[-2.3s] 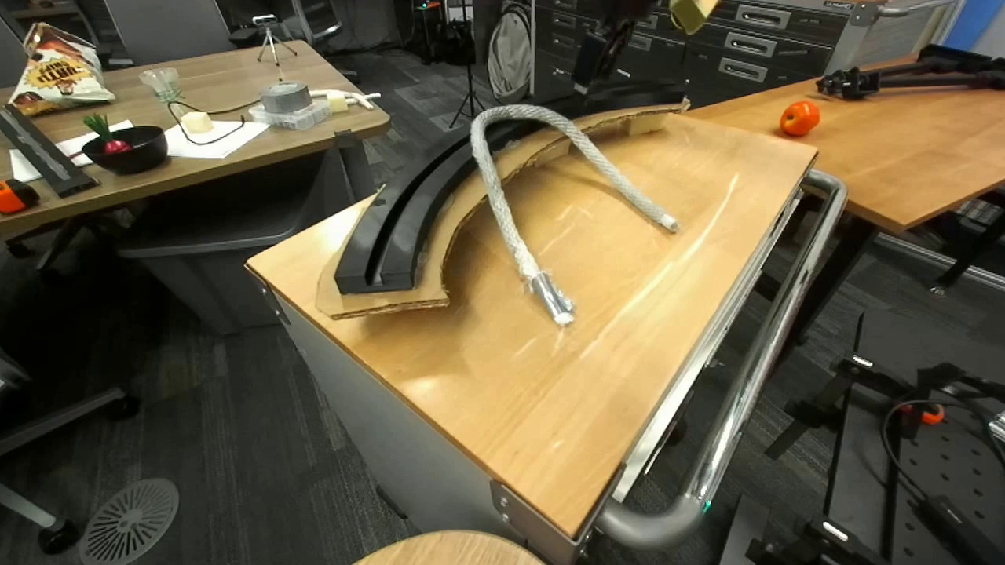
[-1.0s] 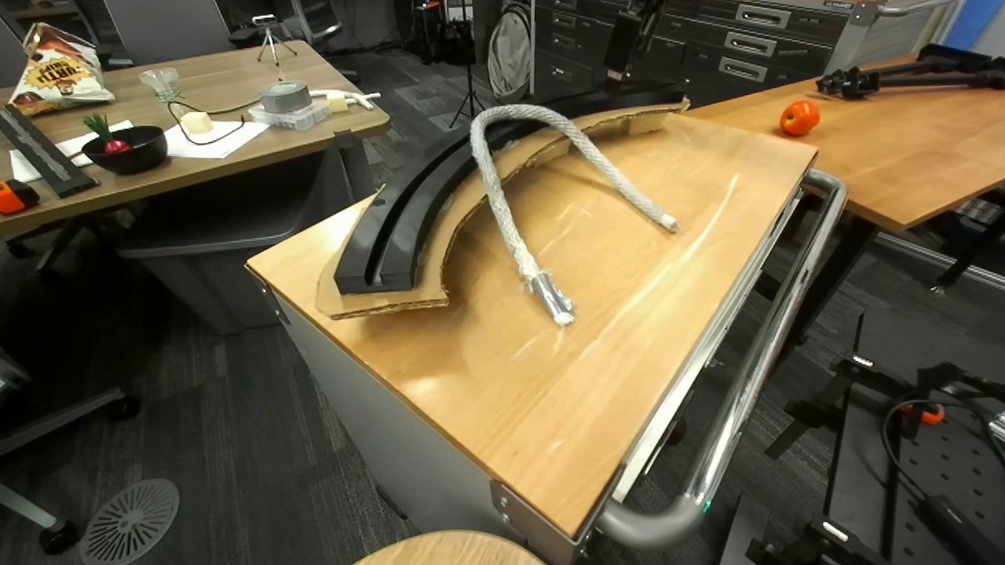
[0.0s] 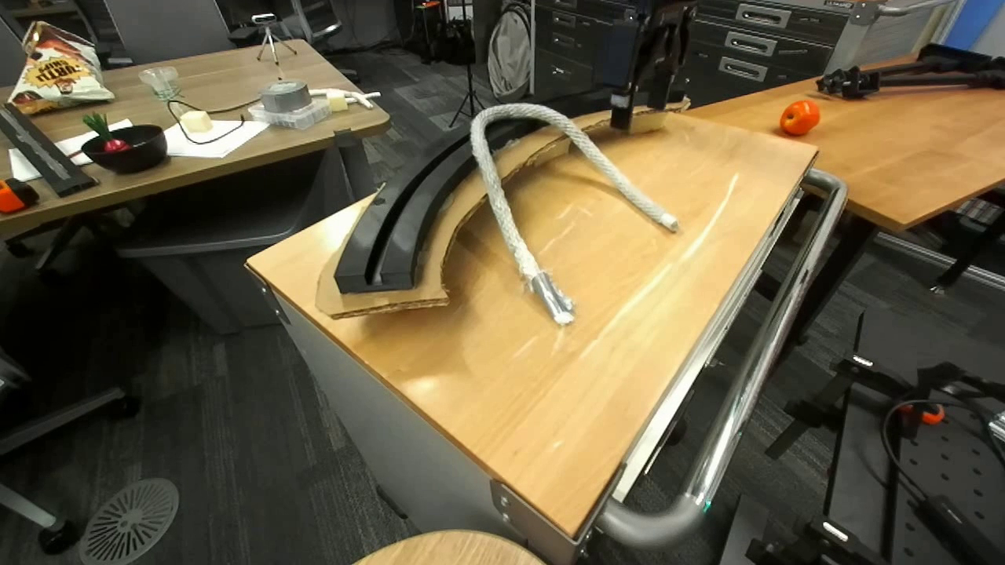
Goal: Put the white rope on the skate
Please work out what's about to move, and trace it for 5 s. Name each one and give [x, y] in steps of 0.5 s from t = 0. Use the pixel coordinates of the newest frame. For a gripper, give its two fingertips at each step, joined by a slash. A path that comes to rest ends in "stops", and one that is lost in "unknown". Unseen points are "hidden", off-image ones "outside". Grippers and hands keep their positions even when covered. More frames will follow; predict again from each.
white rope: [551, 191] [551, 191] [551, 191] [551, 186] [552, 171] [553, 156] [553, 142] [553, 143] [549, 147] [542, 155] [541, 164]
gripper: [654, 112]/[622, 132] [667, 174]/[633, 198] [659, 200]/[630, 219] [650, 210]/[642, 215] [651, 169]/[647, 174] [667, 71]/[663, 77] [675, 13]/[673, 19] [666, 34]/[666, 39] [651, 36]/[651, 41] [634, 44]/[634, 48] [627, 71]/[628, 75]

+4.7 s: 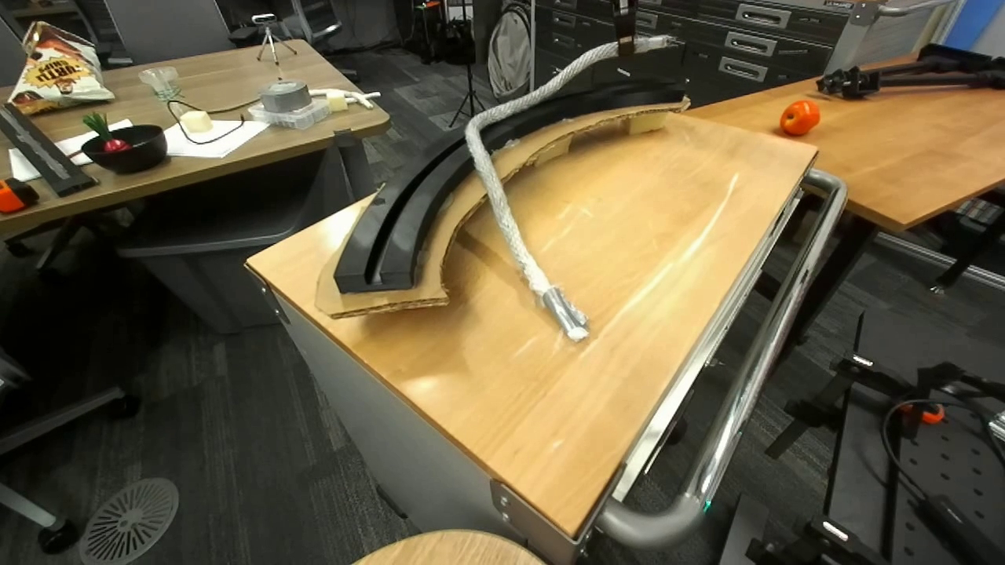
gripper: [626, 52]/[626, 56] [631, 75]/[632, 79] [635, 73]/[635, 77] [649, 77]/[650, 80] [641, 60]/[646, 74] [628, 32]/[635, 60] [623, 8]/[626, 40] [591, 15]/[607, 41] [587, 18]/[612, 50] [586, 23]/[624, 53] [565, 9]/[622, 44]

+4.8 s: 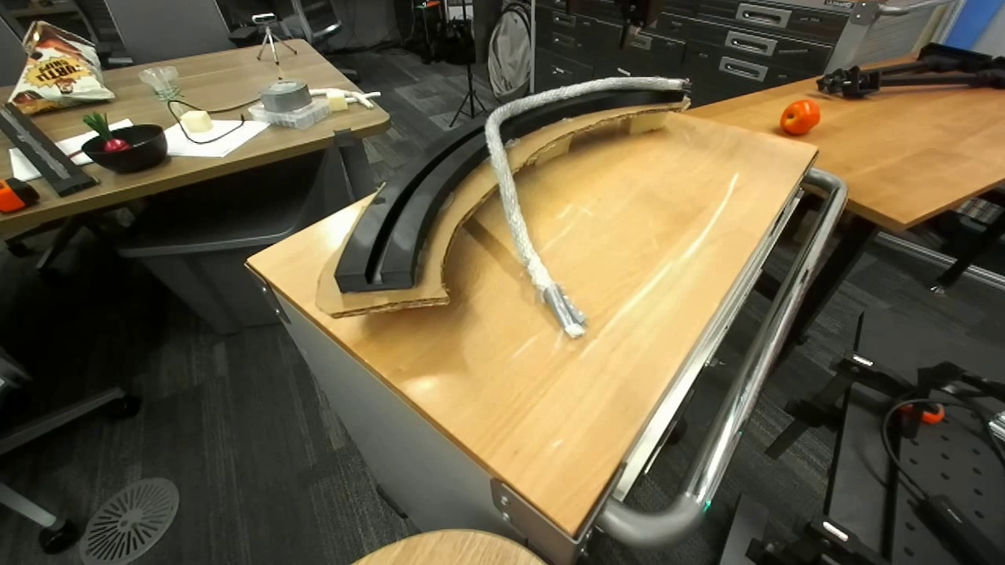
gripper: [572, 15]/[622, 46] [557, 10]/[620, 59] [560, 27]/[623, 77] [545, 132]/[622, 154] [540, 135]/[627, 140] [527, 200]/[610, 201] [535, 235]/[609, 227] [535, 265]/[599, 249] [530, 288]/[579, 270] [547, 290]/[562, 283] [546, 278]/[552, 275]

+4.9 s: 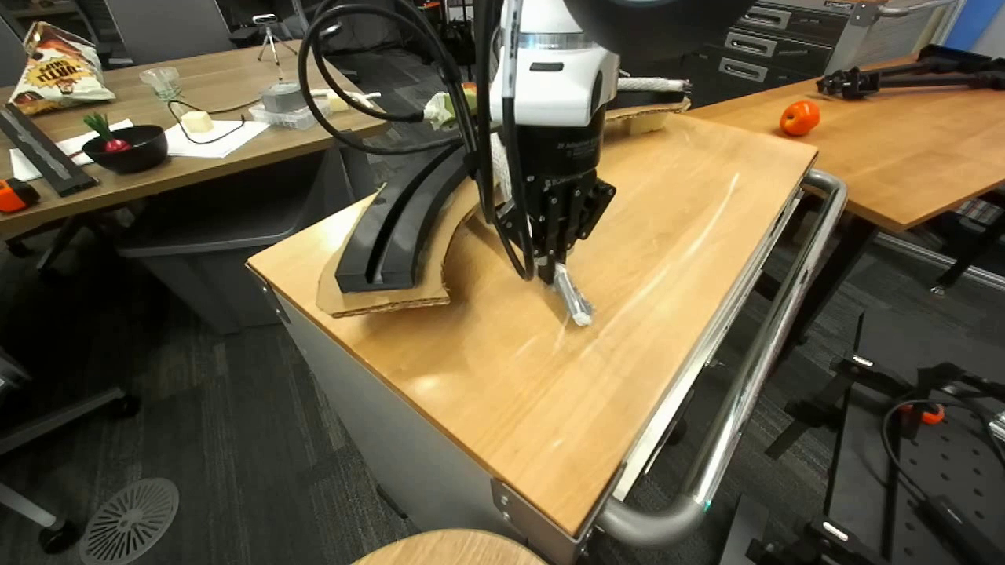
white rope: [550, 166] [540, 158] [531, 150] [519, 144] [506, 142] [490, 137] [487, 138] [488, 138] [487, 140] stops
gripper: [548, 281]/[554, 278] [524, 251]/[531, 249] [483, 241]/[490, 241] [444, 225]/[453, 226] [424, 224]/[432, 225] [388, 207]/[397, 209] [377, 205]/[386, 206] [381, 217]/[389, 218] stops

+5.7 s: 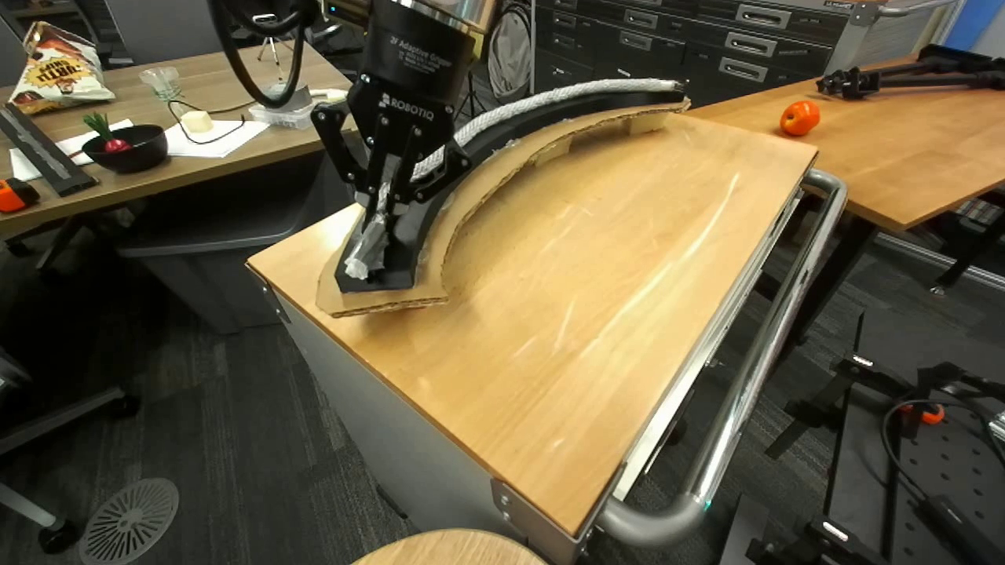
gripper: [371, 236]/[380, 238] [357, 230]/[393, 237] [340, 200]/[429, 219] [407, 179]/[482, 175] [444, 163]/[470, 159] [432, 147]/[436, 146] [372, 174]/[428, 168] [352, 185]/[433, 177] [384, 203]/[416, 200] [404, 201]/[415, 200] [395, 198]/[423, 195]

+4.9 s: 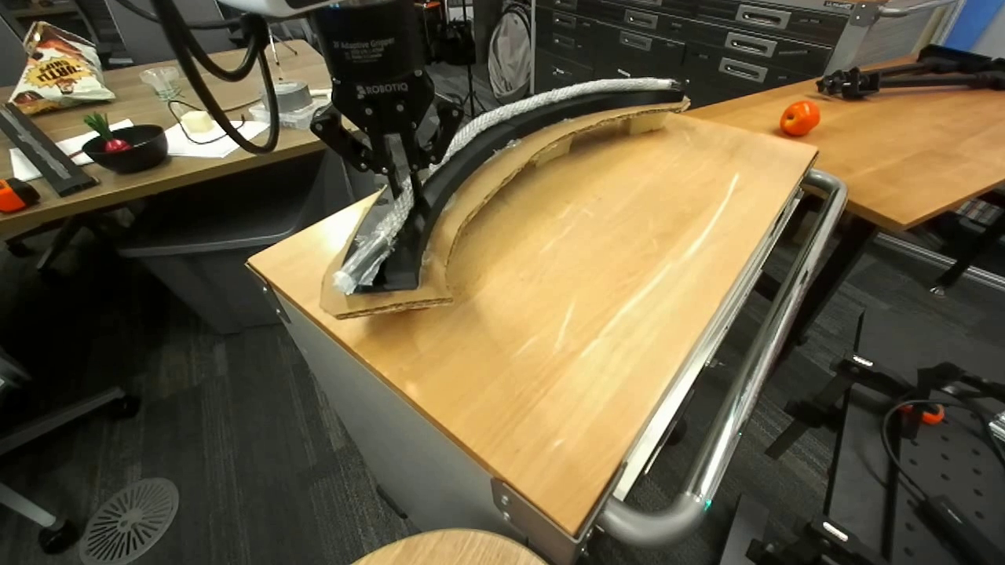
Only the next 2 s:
gripper: [402, 201]/[418, 199] [384, 158]/[448, 154] [459, 36]/[550, 32] [473, 39]/[565, 36] [473, 39]/[565, 36]

